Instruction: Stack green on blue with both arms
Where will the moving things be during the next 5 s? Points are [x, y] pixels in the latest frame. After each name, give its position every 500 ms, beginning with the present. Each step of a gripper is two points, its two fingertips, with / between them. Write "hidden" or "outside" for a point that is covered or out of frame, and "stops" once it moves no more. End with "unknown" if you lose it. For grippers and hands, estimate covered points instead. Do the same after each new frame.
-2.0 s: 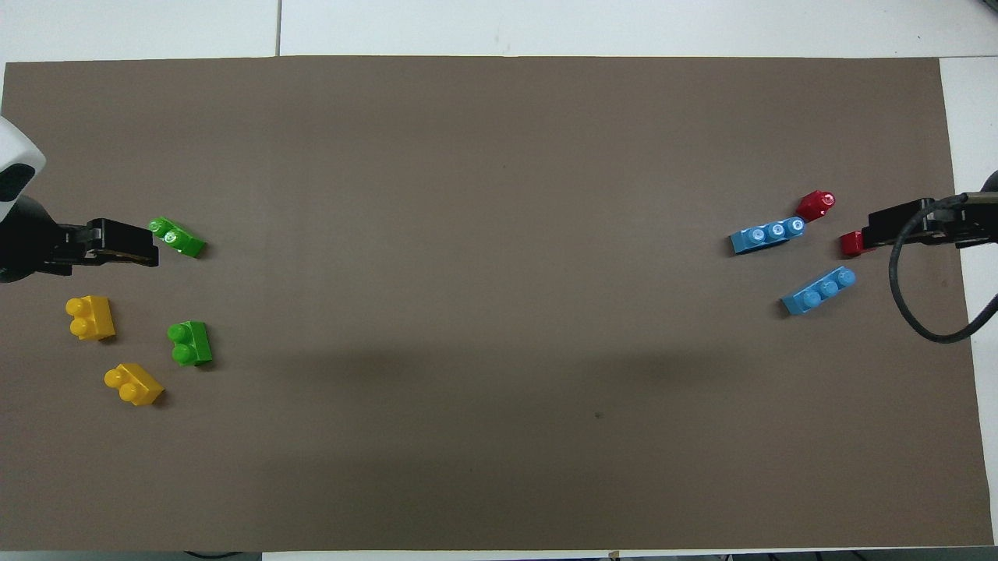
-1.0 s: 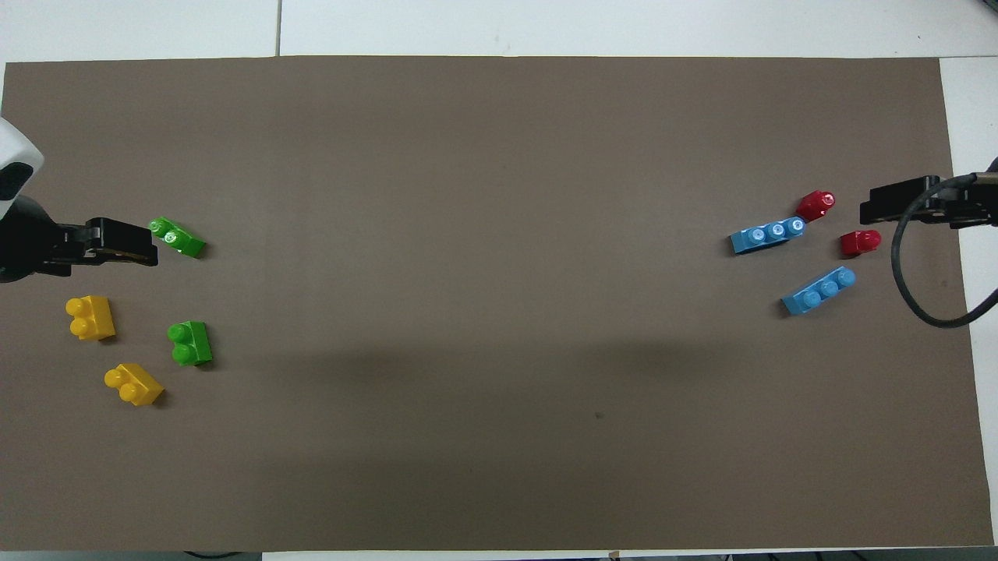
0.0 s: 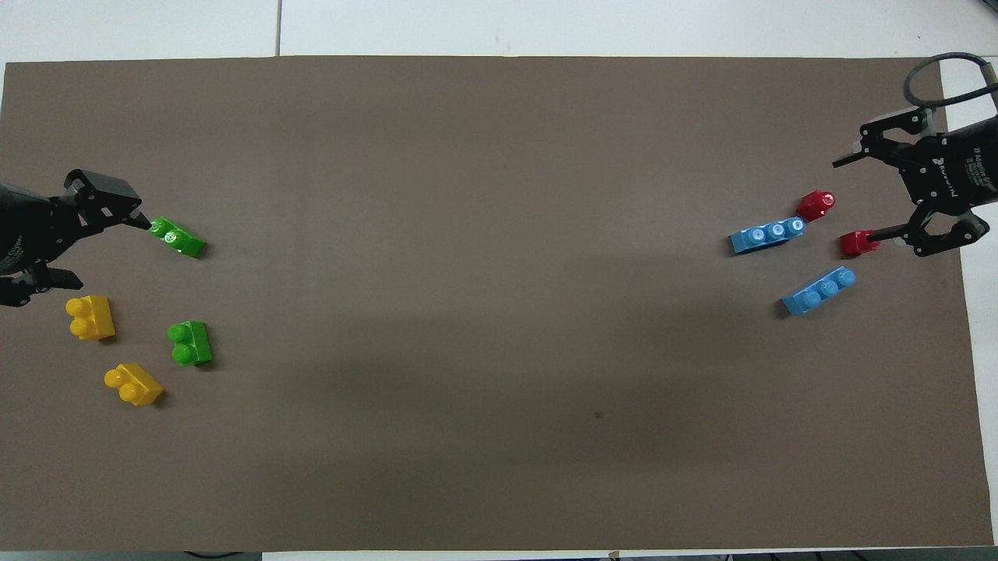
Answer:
blue three-stud brick: [767, 235] [767, 235] [767, 235] [767, 235] [767, 235] [767, 235] [767, 235] [767, 235] [766, 233] [747, 224] [614, 190]
robot's left gripper: [138, 222]/[74, 277] [131, 211]/[86, 280] [127, 210]/[97, 281] [144, 211]/[116, 276] [145, 215]/[112, 272] [146, 211]/[115, 265] [153, 195]/[123, 246] [153, 183]/[127, 233] [171, 197]/[146, 244] [177, 202]/[154, 249] [178, 205]/[160, 244]
robot's right gripper: [870, 233]/[838, 165] [837, 235]/[811, 175] [832, 237]/[809, 180] [821, 240]/[799, 185] [804, 252]/[784, 201] [795, 256]/[778, 205] [792, 255]/[779, 211] [786, 244]/[780, 218] [782, 237]/[777, 217] [751, 203]/[746, 182] [628, 195]/[626, 172]

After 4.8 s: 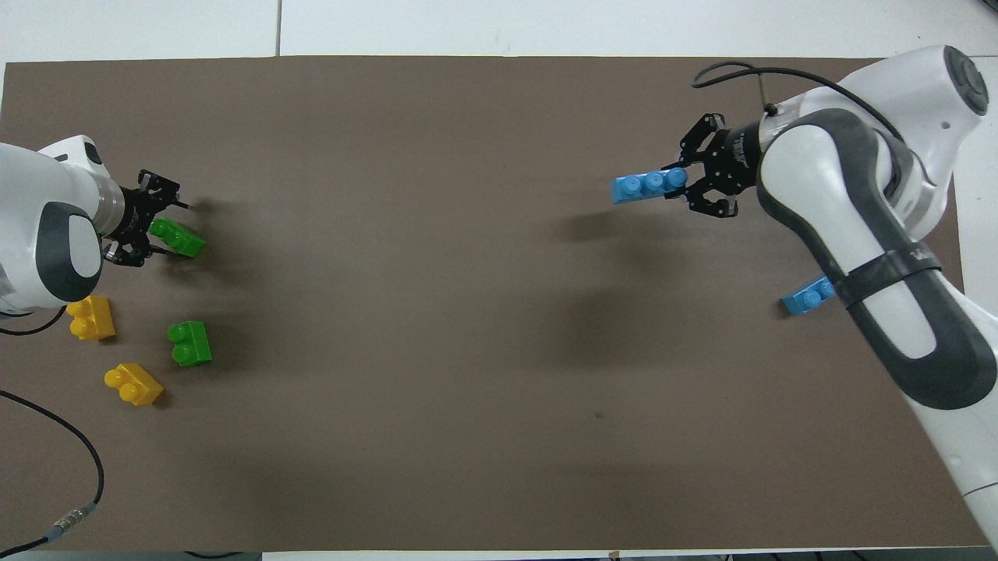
green two-stud brick: [178, 238] [181, 231] [191, 223] [247, 217] [353, 235] [420, 261] [446, 276] [462, 287] [470, 292] stops
blue three-stud brick: [649, 185] [544, 203] [483, 239] [478, 258] [477, 276] [480, 284] stops
robot's left gripper: [178, 202]/[157, 247] [175, 215]/[167, 233] [183, 206]/[175, 224] [225, 198]/[219, 219] [345, 222]/[342, 244] [409, 251]/[407, 274] [430, 263]/[430, 285] [445, 277]/[446, 299] [449, 281]/[450, 302] [453, 275]/[454, 296] [454, 274]/[455, 295]
robot's right gripper: [672, 195]/[668, 173] [562, 217]/[562, 195] [505, 253]/[507, 232] [500, 270]/[502, 250] [498, 285]/[498, 265] [501, 290]/[500, 270] stops

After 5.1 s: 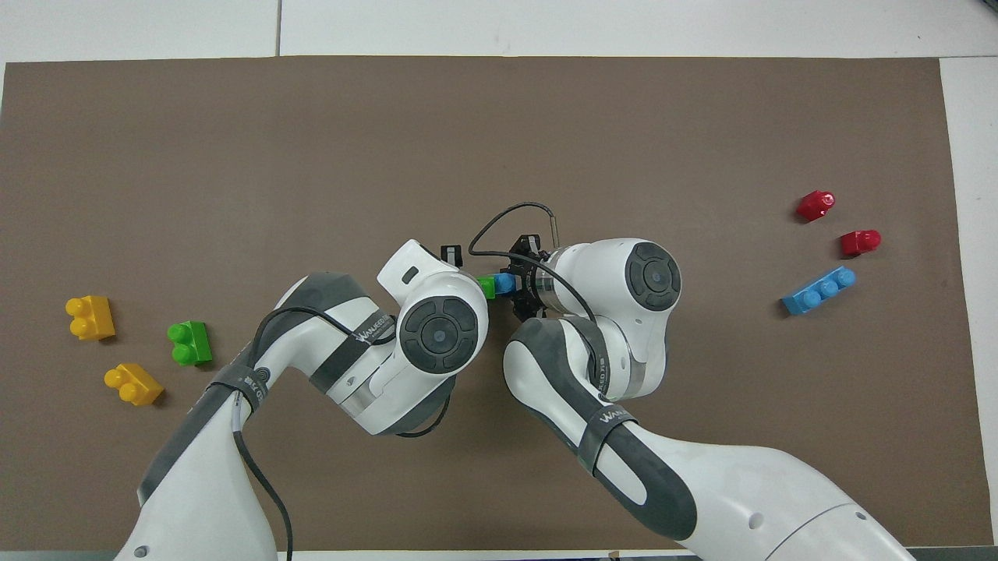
robot's left gripper: [454, 274]/[455, 294] [449, 265]/[450, 297] [432, 240]/[435, 296] [396, 223]/[386, 280] [357, 212]/[334, 266] [303, 204]/[269, 252] [249, 201]/[203, 242] [198, 206]/[139, 235] [149, 218]/[79, 237] [128, 248]/[50, 266] [119, 262]/[37, 270]
robot's right gripper: [507, 292]/[505, 272] [507, 291]/[506, 272] [508, 291]/[506, 271] [527, 298]/[525, 254] [581, 266]/[576, 214] [703, 238]/[667, 187] [830, 211]/[761, 197] [914, 237]/[835, 235] [961, 238]/[877, 243] [960, 236]/[876, 244] [969, 237]/[885, 243]

